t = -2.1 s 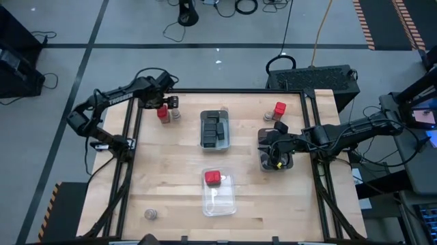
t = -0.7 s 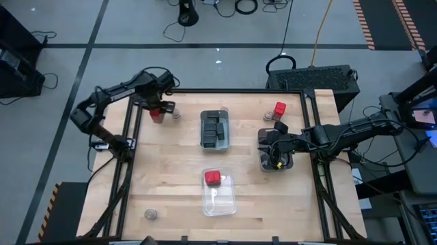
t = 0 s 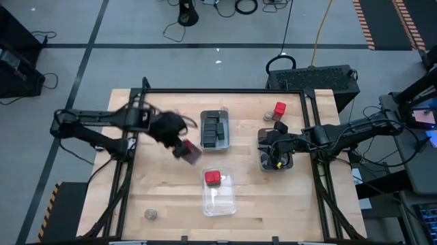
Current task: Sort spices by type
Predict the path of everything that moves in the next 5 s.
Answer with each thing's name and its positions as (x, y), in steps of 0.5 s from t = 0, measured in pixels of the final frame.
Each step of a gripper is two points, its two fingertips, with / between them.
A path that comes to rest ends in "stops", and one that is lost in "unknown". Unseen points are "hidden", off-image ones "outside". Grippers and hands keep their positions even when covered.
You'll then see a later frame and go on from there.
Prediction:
red-lidded spice jar: (189, 152) (214, 199) (218, 195) hidden hidden hidden hidden (214, 186) stops
robot's left gripper: (186, 146)/(191, 152) (213, 191)/(213, 201) (218, 187)/(219, 197) (215, 181)/(217, 191) (213, 179)/(215, 192) (214, 180)/(216, 193) (217, 200)/(216, 213) (212, 205)/(212, 218) (208, 196)/(209, 208) (212, 199)/(212, 212) (201, 148)/(205, 160)
robot's right gripper: (258, 148)/(259, 144) (257, 148)/(258, 144) (257, 148)/(258, 144) (257, 147)/(258, 144) (257, 147)/(258, 144) (257, 147)/(258, 144) (257, 147)/(258, 144) (256, 147)/(258, 143) (256, 147)/(258, 143) (257, 147)/(258, 143) (259, 124)/(261, 120)

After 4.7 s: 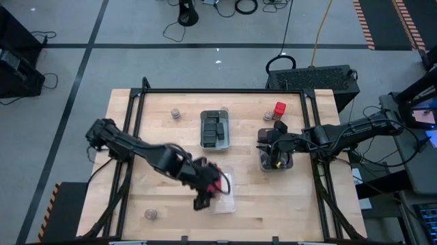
red-lidded spice jar: (279, 112) hidden (279, 112) (279, 112) (279, 112) (281, 112) (281, 112) (280, 112) (282, 106) (268, 105) (247, 130)
robot's left gripper: (215, 183)/(216, 197) (191, 134)/(196, 147) (189, 135)/(193, 146) (190, 138)/(193, 149) (192, 141)/(194, 154) (192, 144)/(193, 156) (192, 144)/(193, 156) (192, 144)/(193, 156) (191, 144)/(193, 156) (195, 146)/(197, 158) (215, 149)/(217, 161)
robot's right gripper: (257, 146)/(258, 142) (260, 108)/(263, 105) (266, 94)/(275, 90) (273, 102)/(285, 100) (273, 107)/(285, 106) (273, 105)/(285, 105) (277, 109)/(288, 108) (275, 114)/(285, 113) (279, 111)/(286, 109) (269, 106)/(276, 102) (250, 133)/(253, 126)

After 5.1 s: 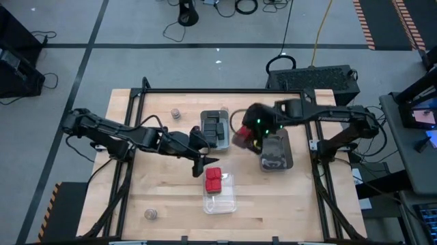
red-lidded spice jar: (243, 136) (231, 154) (224, 166) (223, 167) (222, 168) (220, 170) (219, 170) (219, 169) (218, 170) (215, 173) (211, 190)
robot's left gripper: (218, 147)/(219, 159) (219, 144)/(221, 156) (221, 154)/(223, 170) (222, 152)/(224, 171) (222, 156)/(224, 174) (222, 158)/(223, 175) (222, 160)/(223, 172) (222, 160)/(223, 171) (222, 160)/(223, 170) (216, 161)/(217, 172) (207, 185)/(208, 198)
robot's right gripper: (245, 140)/(247, 132) (232, 161)/(233, 152) (228, 169)/(227, 160) (225, 171)/(225, 161) (223, 172)/(222, 163) (221, 175)/(220, 166) (222, 174)/(221, 165) (223, 174)/(222, 165) (224, 176)/(223, 163) (238, 160)/(238, 147) (243, 164)/(244, 152)

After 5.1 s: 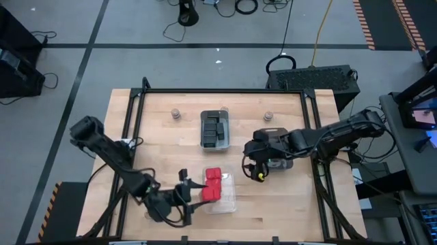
robot's left gripper: (209, 188)/(210, 201) (216, 192)/(219, 204) (218, 195)/(220, 206) (218, 191)/(220, 206) (216, 193)/(219, 210) (222, 217)/(222, 224) (221, 217)/(221, 217) (217, 211)/(217, 212) (213, 208)/(213, 208) (216, 210)/(216, 210) (198, 205)/(198, 205)
robot's right gripper: (242, 166)/(244, 153) (238, 172)/(239, 159) (238, 174)/(239, 161) (238, 175)/(239, 162) (238, 175)/(239, 162) (240, 180)/(240, 166) stops

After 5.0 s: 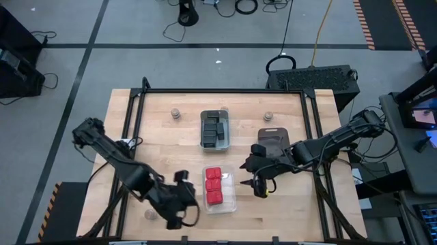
robot's left gripper: (198, 205)/(198, 205) (161, 209)/(161, 210) (152, 204)/(152, 210) (145, 207)/(145, 219) (146, 203)/(146, 221) (145, 203)/(146, 222) (143, 195)/(147, 212) (148, 202)/(152, 219) (150, 205)/(153, 222) (149, 206)/(152, 220) (149, 209)/(151, 217)
robot's right gripper: (240, 182)/(240, 169) (228, 203)/(227, 190) (229, 211)/(227, 197) stops

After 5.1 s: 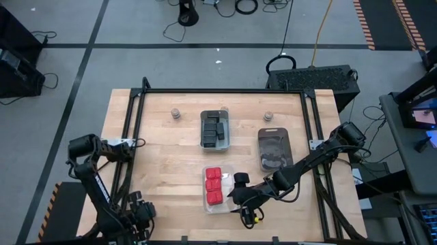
silver-capped glass shaker: hidden hidden (203, 171) (241, 144) (262, 140) (269, 141) (265, 138) (265, 140) stops
robot's left gripper: (150, 208)/(151, 217) (161, 198)/(164, 207) (206, 166)/(208, 175) (240, 138)/(241, 146) (264, 135)/(264, 144) (273, 135)/(272, 143) (266, 133)/(266, 141) (265, 136)/(265, 144) stops
robot's right gripper: (230, 211)/(228, 197) (237, 209)/(233, 195) (248, 204)/(247, 189) (262, 189)/(265, 176) (274, 174)/(281, 163) (282, 174)/(289, 163) stops

